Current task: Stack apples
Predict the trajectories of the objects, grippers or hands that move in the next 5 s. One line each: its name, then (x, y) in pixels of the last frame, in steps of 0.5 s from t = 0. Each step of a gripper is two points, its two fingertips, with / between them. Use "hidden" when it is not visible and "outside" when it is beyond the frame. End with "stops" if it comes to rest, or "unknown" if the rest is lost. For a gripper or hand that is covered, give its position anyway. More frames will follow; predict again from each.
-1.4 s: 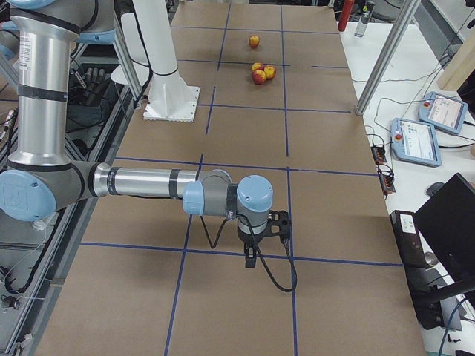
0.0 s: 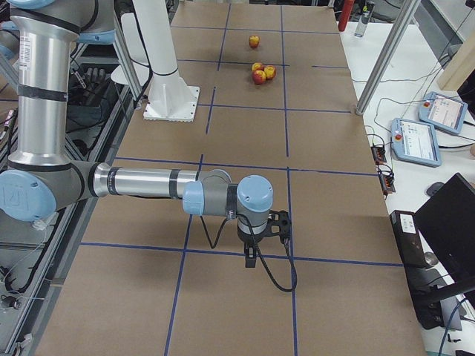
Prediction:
red-yellow apple: (254, 42) (254, 42) (254, 42) (254, 42) (254, 42) (254, 42) (254, 41) (255, 41) (257, 45) (259, 50) (260, 54)
robot's left gripper: (269, 3)/(267, 8) (267, 21)/(267, 27) (262, 32)/(262, 39) (260, 35)/(260, 41) (258, 37)/(258, 44) (256, 40)/(255, 47) (254, 43)/(253, 49) (254, 43)/(253, 48) (256, 41)/(256, 46) (258, 50)/(262, 54) (257, 60)/(262, 64)

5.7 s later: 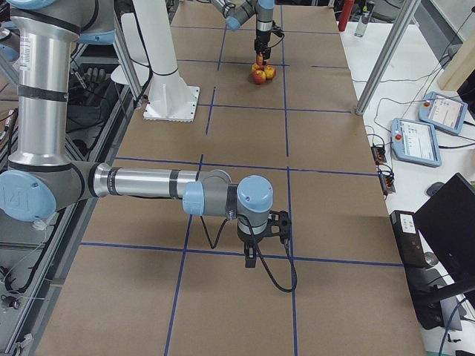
robot's left gripper: (259, 63)/(264, 68) (259, 64)/(264, 69) (259, 64)/(264, 69) (259, 65)/(265, 70) (260, 65)/(265, 70) (259, 65)/(265, 70) (259, 64)/(265, 70) (261, 61)/(268, 67) (275, 42)/(281, 47) (281, 18)/(282, 24) outside/(273, 0)

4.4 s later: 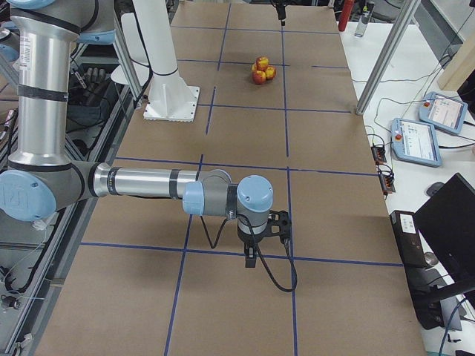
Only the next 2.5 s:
robot's left gripper: (281, 24)/(284, 29) outside/(276, 6) outside outside stops

